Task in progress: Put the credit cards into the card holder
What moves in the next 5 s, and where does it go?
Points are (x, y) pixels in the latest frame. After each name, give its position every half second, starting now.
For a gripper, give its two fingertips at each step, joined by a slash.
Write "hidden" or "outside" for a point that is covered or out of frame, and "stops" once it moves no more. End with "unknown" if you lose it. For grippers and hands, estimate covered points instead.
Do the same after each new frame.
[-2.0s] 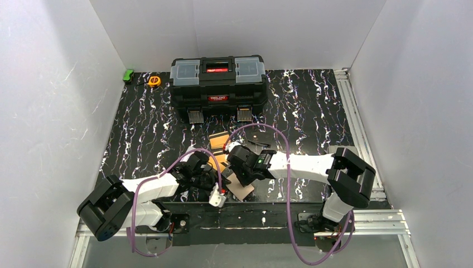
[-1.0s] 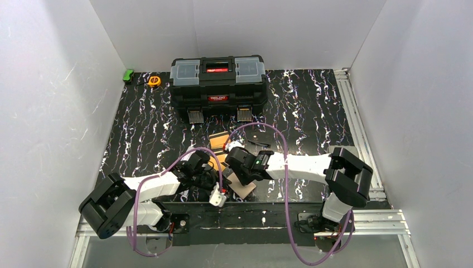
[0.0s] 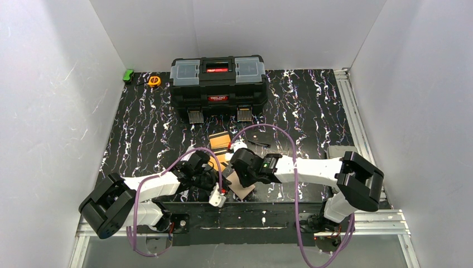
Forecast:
right gripper: (228, 177)/(224, 172) (228, 177)/(224, 172) (228, 177)/(224, 172) (228, 177)/(224, 172) (228, 177)/(224, 172) (228, 177)/(224, 172) (228, 177)/(224, 172) (234, 179)/(227, 175) (241, 181)/(231, 178) (249, 183)/(235, 182) (251, 184)/(236, 183)

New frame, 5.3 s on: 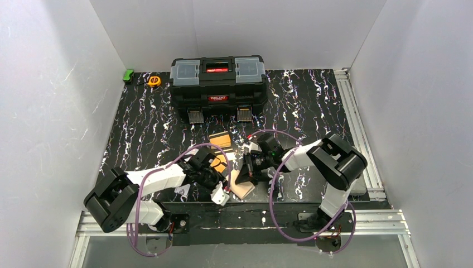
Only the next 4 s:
tan card holder: (241, 184) (246, 184) (252, 179) stops
left gripper: (225, 187)/(229, 181) (227, 182)/(230, 175) (219, 170)/(224, 163) (204, 155)/(213, 148) (180, 139)/(187, 130) (177, 147)/(178, 131) (180, 151)/(180, 136) stops
right gripper: (251, 184)/(236, 183) (255, 186)/(240, 182) (256, 175)/(245, 172) (256, 166)/(249, 159) (289, 150)/(280, 146) (310, 148)/(300, 144) (321, 145)/(310, 139) stops

